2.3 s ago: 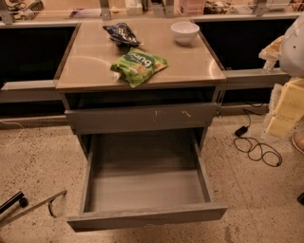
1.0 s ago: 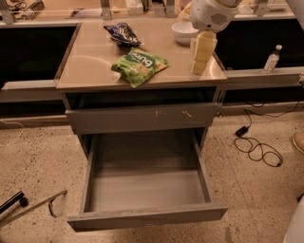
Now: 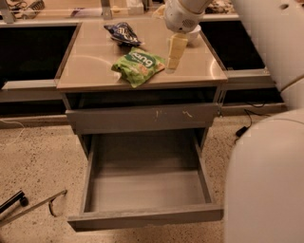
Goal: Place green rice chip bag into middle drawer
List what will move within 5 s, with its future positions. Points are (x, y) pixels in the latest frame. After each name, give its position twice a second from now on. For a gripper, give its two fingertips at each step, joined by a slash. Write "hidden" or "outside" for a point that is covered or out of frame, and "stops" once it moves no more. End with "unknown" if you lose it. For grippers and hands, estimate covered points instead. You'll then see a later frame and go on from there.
green rice chip bag: (138, 67) (138, 67) (138, 67) (138, 67) (138, 67) (139, 66) (136, 64) (142, 46) (145, 37) (144, 42) (141, 49)
robot gripper: (170, 72)/(153, 16) (147, 73)/(127, 19) (137, 78)/(115, 27) (131, 84)/(110, 37) (125, 88)/(107, 48) (120, 83)/(108, 56) (115, 76)/(108, 63) (116, 54)/(113, 46) (115, 43)/(113, 36) (113, 47)/(110, 40) (111, 56)/(107, 47)

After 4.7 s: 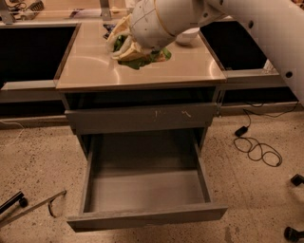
green rice chip bag: (142, 50) (137, 53) (127, 65) (123, 98) (122, 125) (126, 145) (138, 156) (140, 164) (142, 173) (144, 179) (145, 183)
robot gripper: (112, 56)/(108, 48) (106, 60)/(103, 51) (92, 72)/(88, 63) (92, 106)/(90, 97) (93, 133)/(93, 125) (100, 153)/(100, 145) (114, 163)/(114, 156) (117, 169)/(118, 163) (121, 175)/(121, 169) (123, 181)/(123, 175) (124, 184)/(123, 178)

